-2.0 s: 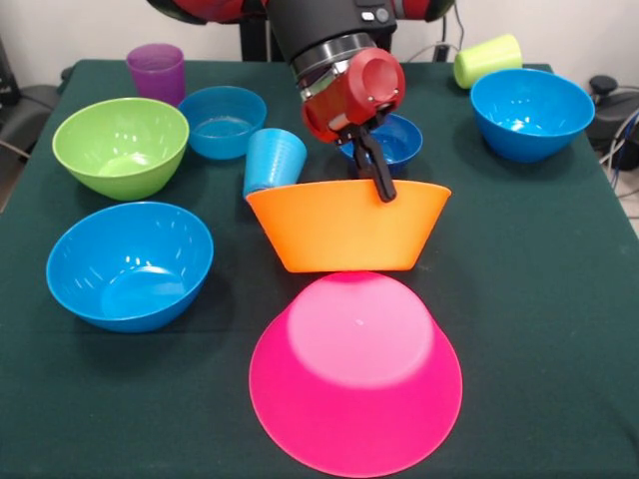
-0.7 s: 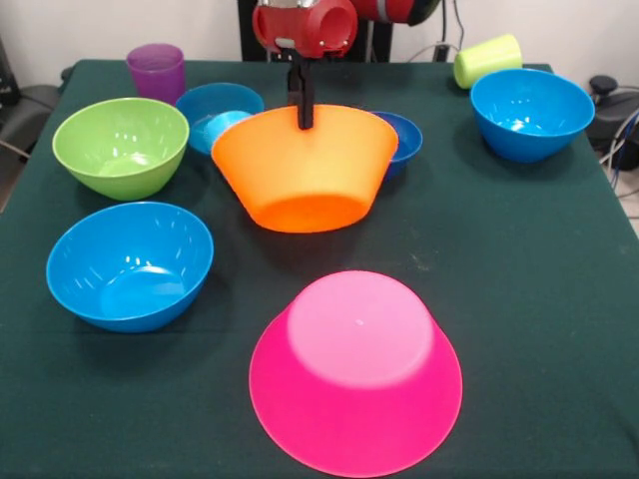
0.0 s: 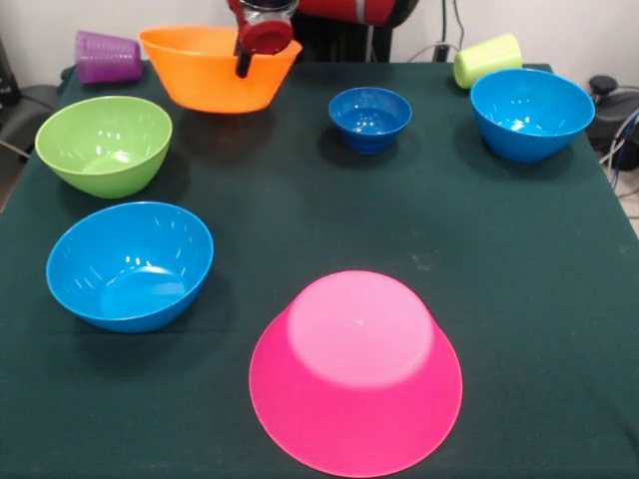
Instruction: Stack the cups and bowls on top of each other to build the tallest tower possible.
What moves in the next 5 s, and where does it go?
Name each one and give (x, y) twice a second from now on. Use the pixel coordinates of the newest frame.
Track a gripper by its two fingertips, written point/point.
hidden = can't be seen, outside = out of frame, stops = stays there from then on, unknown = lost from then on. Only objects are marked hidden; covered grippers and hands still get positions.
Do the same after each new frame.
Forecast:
large orange bowl: (220, 67) (178, 40) (153, 34) (145, 22) (127, 4) hidden hidden hidden (189, 3) (233, 12) (274, 63)
light blue cup: hidden (119, 61) (96, 56) (60, 48) hidden hidden hidden hidden hidden hidden hidden
gripper: (238, 69)/(238, 69) (230, 33)/(230, 33) (235, 5)/(235, 5) outside outside outside outside outside outside outside (372, 54)/(372, 54)

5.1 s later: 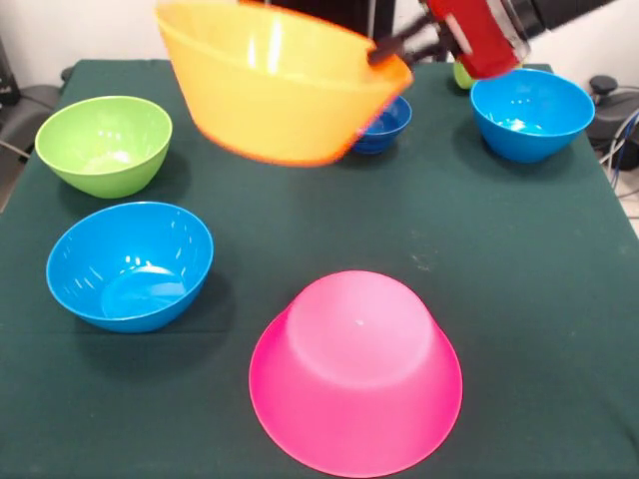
large orange bowl: (281, 82) (392, 230) (420, 245) (383, 242) (381, 236) (377, 234) (368, 234) (365, 233) (366, 233) (377, 231) (392, 237)
gripper: (381, 75)/(381, 75) (460, 168)/(460, 168) (477, 178)/(477, 178) (440, 175)/(440, 175) (439, 168)/(439, 168) (436, 167)/(436, 167) (428, 167)/(428, 167) (425, 168)/(425, 168) (427, 166)/(427, 166) (436, 164)/(436, 164) (448, 167)/(448, 167)

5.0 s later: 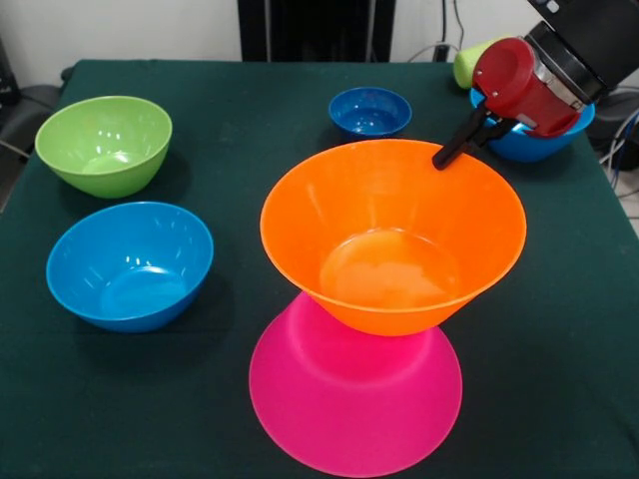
large orange bowl: (392, 237) (391, 238) (386, 241) (378, 243) (375, 260) (374, 264) stops
gripper: (447, 167)/(447, 167) (449, 170)/(449, 170) (445, 173)/(445, 173) (440, 175)/(440, 175) (438, 181)/(427, 176) (445, 186)/(419, 174) (439, 186)/(412, 174) (446, 161)/(416, 152) (460, 107)/(428, 102) (433, 59)/(396, 47) (397, 51)/(370, 29)

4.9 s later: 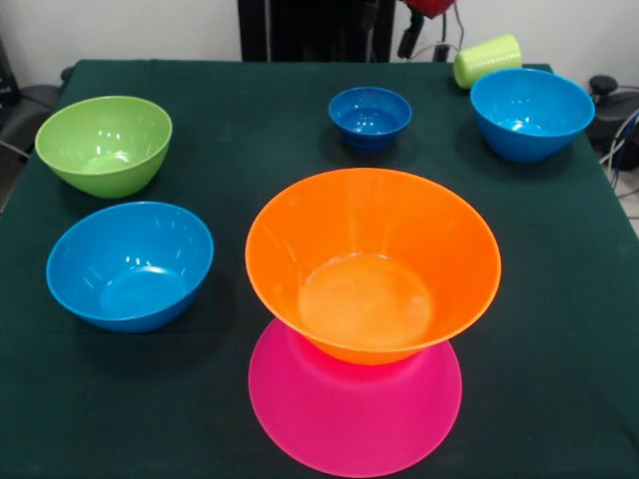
small dark blue bowl: (369, 120) (369, 120) (369, 120) (369, 120) (369, 120) (369, 120) (369, 120) (374, 122) (379, 129) (372, 131) (368, 132)
gripper: (403, 53)/(373, 32) (385, 49)/(362, 28) (410, 46)/(388, 26) (423, 56)/(405, 37) (419, 83)/(403, 65) (410, 102)/(394, 85) (394, 113)/(378, 96) (380, 131)/(365, 114) (370, 147)/(356, 130) (368, 159)/(354, 142) (366, 161)/(352, 144)

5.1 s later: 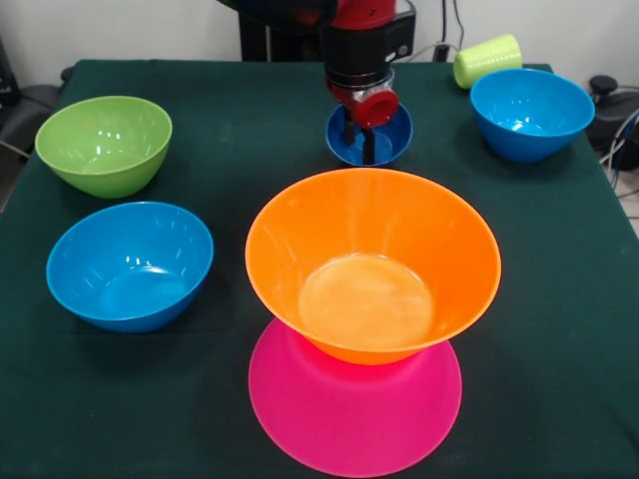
gripper: (365, 161)/(351, 144) (379, 126)/(367, 107) (397, 95)/(383, 76) (413, 94)/(397, 75) (424, 97)/(408, 79) (418, 112)/(397, 98) (420, 122)/(390, 115) (416, 128)/(385, 122) (406, 144)/(376, 136) (398, 154)/(368, 146) (396, 157)/(366, 149)

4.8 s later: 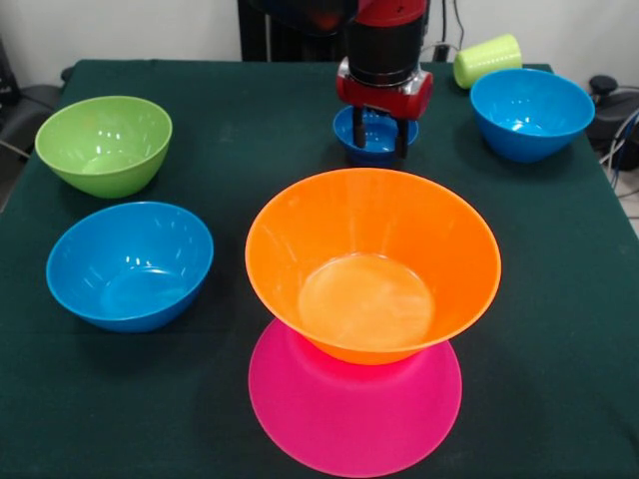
small dark blue bowl: (375, 134) (355, 137) (342, 139) (363, 143) (381, 153) stops
gripper: (396, 156)/(367, 147) (385, 155)/(375, 152) (382, 153)/(382, 153) (402, 139)/(402, 139) (422, 141)/(390, 132) (424, 141)/(392, 132) (427, 141)/(395, 132) (431, 141)/(398, 133) (428, 145)/(396, 136) (417, 157)/(385, 148) (409, 166)/(378, 156)

